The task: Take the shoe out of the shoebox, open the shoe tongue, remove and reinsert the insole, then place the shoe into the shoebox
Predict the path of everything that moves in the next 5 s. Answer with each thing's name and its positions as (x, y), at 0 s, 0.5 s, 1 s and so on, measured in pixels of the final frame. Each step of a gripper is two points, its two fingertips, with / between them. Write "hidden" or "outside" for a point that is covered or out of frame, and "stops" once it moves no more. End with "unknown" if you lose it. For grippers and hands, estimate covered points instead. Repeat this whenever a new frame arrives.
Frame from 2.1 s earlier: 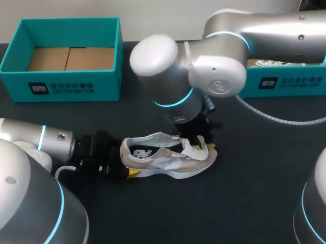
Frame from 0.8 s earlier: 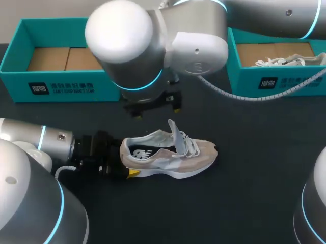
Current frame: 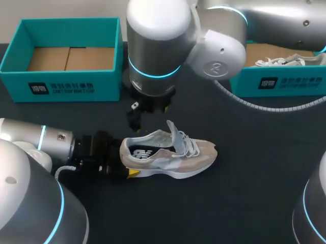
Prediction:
black and blue insole: (168, 155) (168, 155) (168, 155) (168, 155) (168, 155) (168, 155) (168, 154) (166, 149) (164, 145) (157, 143) (150, 142)
robot's right gripper: (138, 132)/(160, 114) (146, 138)/(151, 127) (145, 143)/(145, 143) (151, 153)/(151, 153) (153, 154)/(156, 146) (153, 159)/(156, 151) (154, 157)/(154, 157) (159, 144)/(159, 144) (162, 139)/(162, 138) (147, 136)/(148, 136) (141, 137)/(141, 136)

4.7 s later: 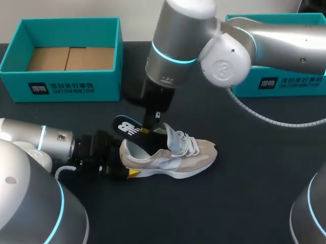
black and blue insole: (153, 141) (148, 143) (147, 143) (146, 141) (144, 137) (142, 133) (141, 119) (139, 105) (138, 91) (150, 95) (163, 99)
robot's right gripper: (144, 134)/(144, 134) (139, 139)/(139, 139) (138, 142)/(139, 133) (134, 150)/(133, 141) (131, 146)/(130, 144) (123, 126)/(123, 126) (126, 122)/(126, 122) (118, 101)/(119, 100) (126, 77)/(127, 77) (142, 72)/(142, 72) (154, 74)/(154, 74)

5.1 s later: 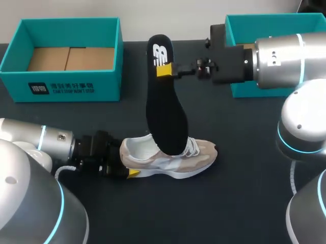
black and blue insole: (165, 100) (176, 102) (178, 98) (184, 101) (191, 103) (192, 101) stops
robot's left gripper: (138, 153)/(139, 173) (138, 153)/(139, 173) (138, 153)/(139, 173) (138, 153)/(139, 173) (138, 153)/(139, 173) (138, 153)/(139, 173) (138, 152)/(138, 173) (132, 150)/(132, 171) (130, 147)/(131, 167) (130, 140)/(130, 159) (131, 138)/(131, 159)
robot's right gripper: (157, 75)/(157, 75) (167, 77)/(167, 77) (171, 71)/(171, 71) (172, 73)/(172, 73) (180, 75)/(180, 75) (181, 72)/(181, 73) stops

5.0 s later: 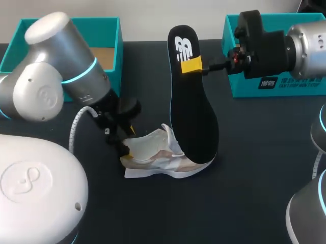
beige and white sneaker: (167, 156) (167, 156) (167, 156) (167, 156) (167, 155) (164, 151) (161, 146) (156, 142) (160, 138) (166, 135) (165, 139)
robot's left gripper: (131, 138)/(131, 159) (134, 136)/(133, 158) (144, 124)/(145, 147) (158, 137)/(159, 146) (162, 148)/(162, 150) (161, 144)/(161, 144) (163, 141)/(162, 142) (161, 139)/(160, 139) (163, 137)/(162, 137) (172, 134)/(171, 133) (172, 145)/(171, 145)

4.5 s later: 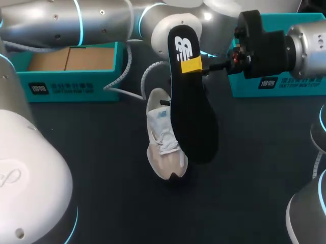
beige and white sneaker: (166, 135) (165, 139) (165, 144) (165, 147) stops
black and blue insole: (193, 99) (193, 99) (193, 99) (194, 98) (202, 93) (213, 90) (207, 91) (198, 92) (188, 94) (177, 97) (168, 93)
robot's left gripper: (172, 134)/(171, 133) (172, 145)/(171, 145) (179, 145)/(170, 144) (189, 120)/(163, 120) (176, 94)/(148, 96) (153, 78)/(124, 85) (135, 73)/(112, 86) (133, 73)/(115, 90) (137, 78)/(128, 98) (140, 76)/(138, 98) (157, 79)/(157, 99)
robot's right gripper: (180, 72)/(180, 72) (180, 72)/(180, 72) (180, 72)/(180, 72) (180, 72)/(180, 72) (196, 60)/(196, 61) (211, 60)/(211, 61) (200, 63)/(200, 64) (197, 63)/(197, 64) (186, 66)/(186, 67) (178, 71)/(178, 71) (166, 67)/(166, 67)

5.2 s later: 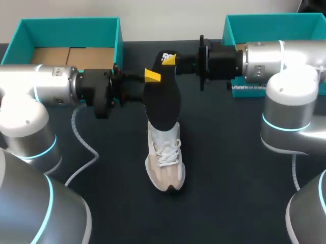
black and blue insole: (163, 91) (157, 90) (143, 88) (127, 87) (121, 85) (116, 84) (117, 81) (124, 79) (127, 82) (131, 84) (138, 88)
robot's left gripper: (160, 81)/(161, 96) (163, 89)/(163, 91) (145, 86)/(145, 87) (127, 85)/(127, 86) (125, 84)/(125, 86) (121, 83)/(121, 85) (123, 81)/(123, 83) (124, 79)/(124, 81) (126, 79)/(126, 80) (134, 80)/(133, 79) (145, 82)/(144, 81)
robot's right gripper: (162, 67)/(162, 68) (160, 67)/(160, 69) (165, 64)/(168, 83) (189, 65)/(192, 87) (198, 66)/(201, 89) (198, 66)/(201, 89) (198, 66)/(201, 89) (198, 66)/(201, 89) (198, 66)/(201, 89) (198, 66)/(201, 89) (190, 71)/(197, 91)

